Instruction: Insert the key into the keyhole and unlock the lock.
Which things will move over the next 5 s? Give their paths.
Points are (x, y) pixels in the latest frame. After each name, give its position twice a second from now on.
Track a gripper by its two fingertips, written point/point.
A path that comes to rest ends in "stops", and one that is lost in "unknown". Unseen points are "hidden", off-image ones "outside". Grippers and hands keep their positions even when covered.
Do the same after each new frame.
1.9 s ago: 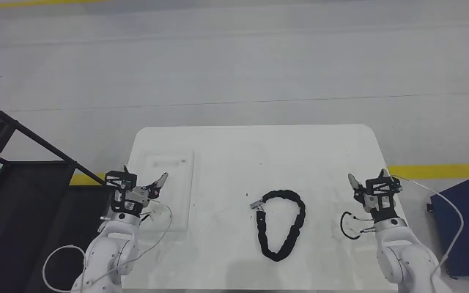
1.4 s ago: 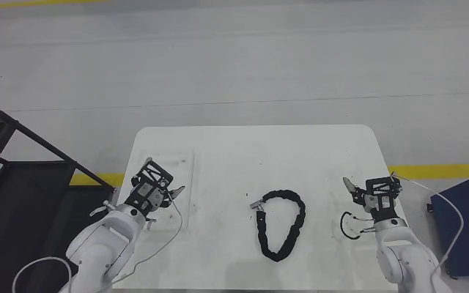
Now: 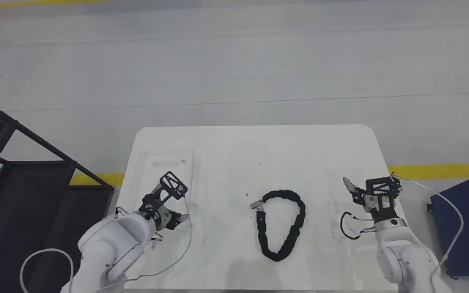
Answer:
small silver key: hidden hidden hidden hidden hidden hidden hidden hidden (155, 199) (208, 225) (207, 212)
robot's left gripper: (158, 186)/(189, 220) (158, 199)/(191, 230) (161, 206)/(195, 230) (159, 216)/(186, 231) (164, 218)/(182, 227) (166, 216)/(177, 221) (167, 216)/(169, 216) (158, 209)/(159, 210) (153, 199)/(153, 199) (204, 225)/(204, 226) (202, 212)/(202, 213)

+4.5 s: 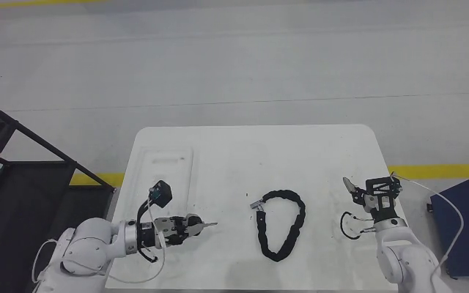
small silver key: (208, 225) (207, 212) (173, 204) stops
robot's left gripper: (204, 225)/(204, 226) (202, 212)/(202, 213) (168, 205)/(168, 205) stops
robot's right gripper: (338, 180)/(386, 172) (338, 180)/(386, 172) (338, 180)/(385, 172) (303, 183)/(342, 155) (264, 195)/(295, 162) (264, 195)/(295, 162) (264, 192)/(281, 148) (260, 214)/(261, 170) (272, 214)/(266, 174) (267, 208)/(263, 188) (267, 208)/(263, 190)

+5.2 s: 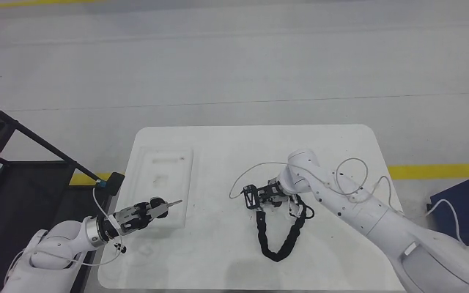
small silver key: (173, 204) (173, 204) (173, 204) (173, 204) (173, 204) (183, 207) (194, 212) (198, 215) (202, 218) (207, 213) (210, 212)
black sleeved chain lock: (279, 223) (272, 216) (254, 212) (236, 216) (238, 225) (237, 230) stops
robot's left gripper: (168, 205)/(168, 205) (168, 205)/(168, 205) (168, 205)/(168, 205) (168, 205)/(168, 205) (168, 205)/(168, 205) (173, 205)/(173, 205) (193, 212)/(193, 213) (194, 214)/(194, 215) (197, 219)/(197, 220) (202, 215)/(202, 215) (204, 214)/(204, 214)
robot's right gripper: (265, 205)/(263, 198) (256, 188)/(256, 187) (240, 196)/(240, 195) (240, 197)/(240, 197) (230, 219)/(230, 218) (234, 212)/(234, 211) stops

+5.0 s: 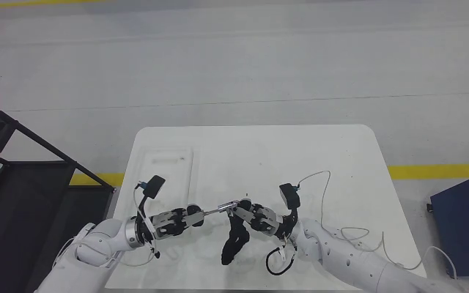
small silver key: (210, 212) (210, 212) (212, 212) (218, 212) (218, 212) (218, 211) (218, 210) (216, 207) (215, 209) (219, 215) (217, 215)
robot's left gripper: (204, 214)/(204, 214) (204, 213)/(204, 214) (207, 213)/(207, 214) (214, 216)/(214, 216) (215, 215)/(215, 215) (216, 215)/(216, 215) (217, 211)/(218, 211) (215, 207)/(215, 207) (211, 208)/(212, 208) (218, 214)/(218, 214) (219, 214)/(220, 214)

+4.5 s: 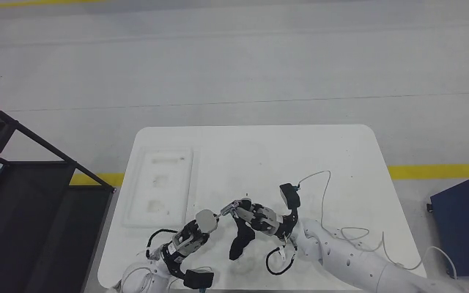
small silver key: (219, 215) (217, 215) (217, 212) (219, 201) (221, 191) (220, 185) (214, 188) (211, 196) (214, 199) (220, 199) (234, 200)
black sleeved chain lock: (241, 227) (239, 228) (237, 226) (239, 216) (242, 205) (241, 199) (236, 200) (232, 210) (225, 215) (216, 215) (223, 223)
robot's left gripper: (218, 214)/(218, 214) (219, 214)/(220, 214) (195, 204)/(224, 215) (178, 186)/(216, 206) (175, 176)/(209, 208) (195, 192)/(210, 220) (213, 197)/(230, 235) (228, 210)/(230, 215) (226, 213)/(226, 213) (205, 211)/(205, 212) (202, 226)/(202, 227)
robot's right gripper: (234, 209)/(233, 209) (234, 209)/(233, 209) (232, 210)/(231, 209) (237, 201)/(237, 201) (244, 187)/(244, 186) (241, 181)/(241, 180) (236, 181)/(236, 180) (232, 190)/(232, 189) (230, 199)/(230, 198) (234, 198)/(234, 197) (250, 197)/(250, 196)

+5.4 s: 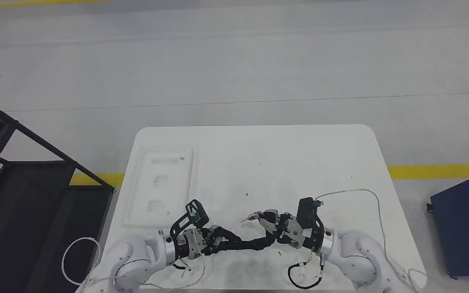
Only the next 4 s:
small silver key: (245, 220) (245, 220) (245, 215) (248, 213) (252, 209) (256, 208) (258, 201) (260, 195) (263, 189)
black sleeved chain lock: (245, 235) (250, 228) (234, 212) (246, 211) (256, 209) (259, 207) (259, 207) (260, 205) (261, 203)
robot's left gripper: (226, 236)/(226, 236) (225, 197)/(241, 212) (185, 171)/(216, 192) (215, 190)/(243, 218) (218, 170)/(249, 192) (219, 170)/(249, 192) (207, 166)/(239, 188) (149, 180)/(178, 204) (141, 184)/(171, 207)
robot's right gripper: (256, 221)/(256, 220) (255, 221)/(255, 220) (255, 214)/(255, 214) (256, 211)/(256, 210) (263, 209)/(263, 208) (267, 208)/(267, 207) (266, 201)/(267, 200) (270, 190)/(271, 189) (267, 192)/(282, 183)

